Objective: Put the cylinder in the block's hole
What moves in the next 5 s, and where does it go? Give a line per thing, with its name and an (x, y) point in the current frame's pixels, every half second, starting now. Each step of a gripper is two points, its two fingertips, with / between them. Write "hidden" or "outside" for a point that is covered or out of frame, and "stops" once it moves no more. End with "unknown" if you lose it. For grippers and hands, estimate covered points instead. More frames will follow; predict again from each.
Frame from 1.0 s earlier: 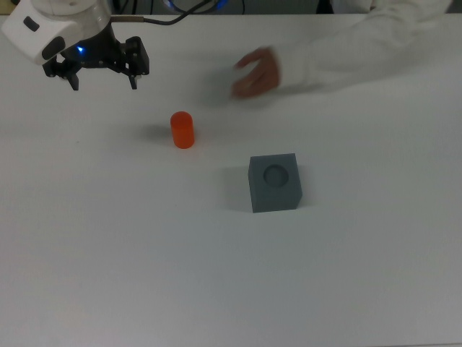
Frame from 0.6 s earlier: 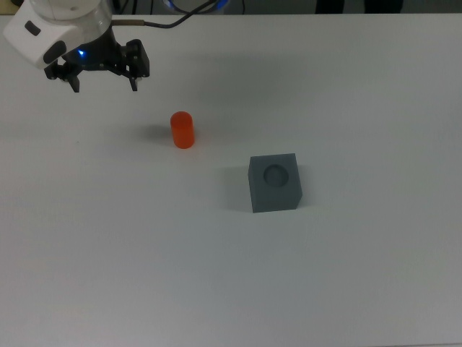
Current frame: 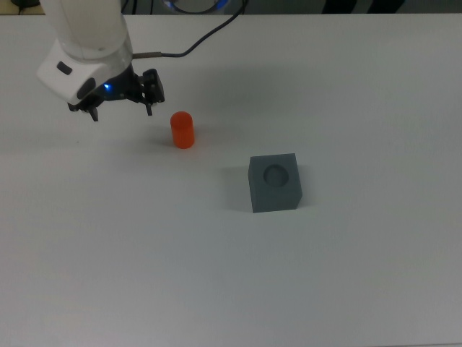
orange cylinder: (183, 130) (183, 130) (183, 130) (183, 130) (186, 133) (211, 145) (254, 161) (279, 171) (284, 165) (279, 162) (266, 163)
gray block with round hole: (275, 183) (275, 183) (275, 183) (275, 183) (275, 183) (275, 183) (275, 183) (275, 182) (277, 180) (272, 178) (262, 178)
gripper: (98, 117)/(148, 112) (134, 118)/(178, 111) (155, 122)/(196, 112) (167, 127)/(195, 119) (169, 131)/(191, 125) (189, 136)/(214, 130) (247, 160)/(272, 152) (269, 166)/(292, 158) (271, 159)/(293, 150) (261, 157)/(284, 149) (246, 157)/(269, 149)

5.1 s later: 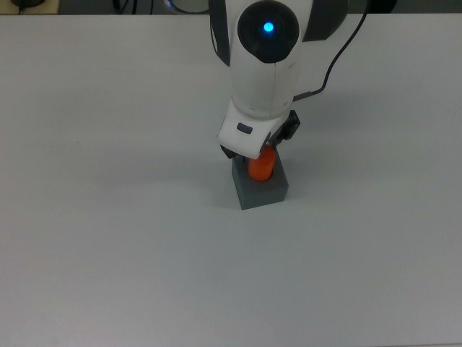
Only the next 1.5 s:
gripper: (245, 157)/(271, 149) (209, 130)/(257, 119) (104, 105)/(157, 103) (94, 105)/(146, 105)

